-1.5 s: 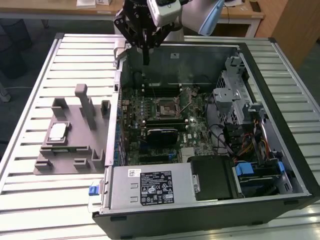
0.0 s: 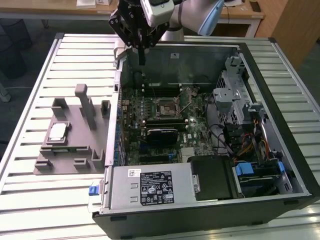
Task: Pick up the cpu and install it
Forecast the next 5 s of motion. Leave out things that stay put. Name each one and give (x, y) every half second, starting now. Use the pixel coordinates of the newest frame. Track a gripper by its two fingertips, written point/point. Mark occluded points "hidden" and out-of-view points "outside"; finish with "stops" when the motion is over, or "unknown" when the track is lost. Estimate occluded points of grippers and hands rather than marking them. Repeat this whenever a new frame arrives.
gripper: (131, 84)/(130, 84) (129, 84)/(129, 84) (127, 84)/(127, 84) (126, 85)/(125, 85) (124, 85)/(124, 85) (122, 85)/(122, 85) (119, 85)/(119, 85) (116, 85)/(116, 85) (114, 85)/(114, 85) (112, 86)/(111, 86) (109, 86)/(109, 86)

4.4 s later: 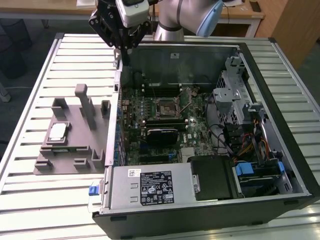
gripper: (112, 86)/(112, 86) (110, 86)/(109, 86) (107, 87)/(106, 87) (104, 87)/(104, 87) (101, 87)/(101, 87) (98, 88)/(98, 88) (94, 88)/(94, 88) (91, 88)/(91, 88) (88, 89)/(88, 89) (86, 89)/(85, 89) (83, 90)/(83, 90)

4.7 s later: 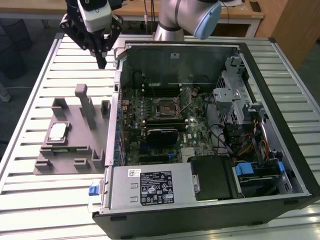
gripper: (85, 89)/(84, 89) (82, 90)/(81, 90) (78, 91)/(78, 91) (75, 92)/(74, 92) (71, 94)/(70, 94) (67, 95)/(67, 95) (64, 96)/(63, 96) (60, 97)/(60, 97) (56, 99)/(56, 99) (53, 100)/(52, 100) (49, 101)/(49, 101)

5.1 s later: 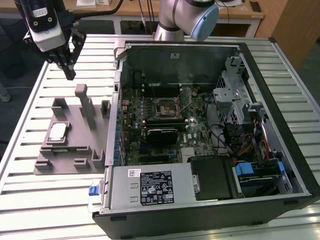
gripper: (48, 101)/(48, 101) (45, 102)/(44, 102) (41, 103)/(41, 103) (37, 104)/(37, 104) (35, 106)/(35, 106) (34, 108)/(34, 108) (33, 110)/(33, 110) (32, 113)/(31, 113) (30, 115)/(30, 115) (28, 117)/(28, 117) (26, 118)/(26, 118)

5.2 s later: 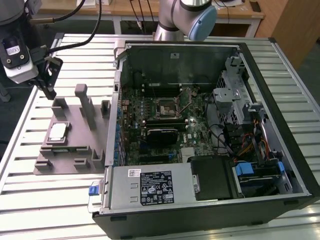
gripper: (25, 119)/(25, 119) (24, 121)/(23, 121) (23, 123)/(23, 123) (23, 123)/(23, 123) (23, 123)/(23, 123) (21, 123)/(21, 123) (19, 124)/(19, 124) (18, 126)/(18, 126) (19, 127)/(18, 127) (20, 129)/(19, 129) (20, 130)/(20, 130)

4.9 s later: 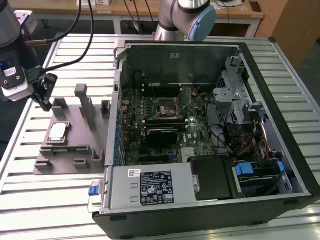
gripper: (20, 130)/(20, 130) (21, 131)/(20, 131) (21, 133)/(21, 133) (22, 134)/(21, 134) (22, 135)/(22, 135) (23, 136)/(23, 136) (24, 137)/(24, 137) (25, 139)/(25, 139) (26, 140)/(26, 140) (27, 142)/(27, 142) (28, 143)/(27, 143)

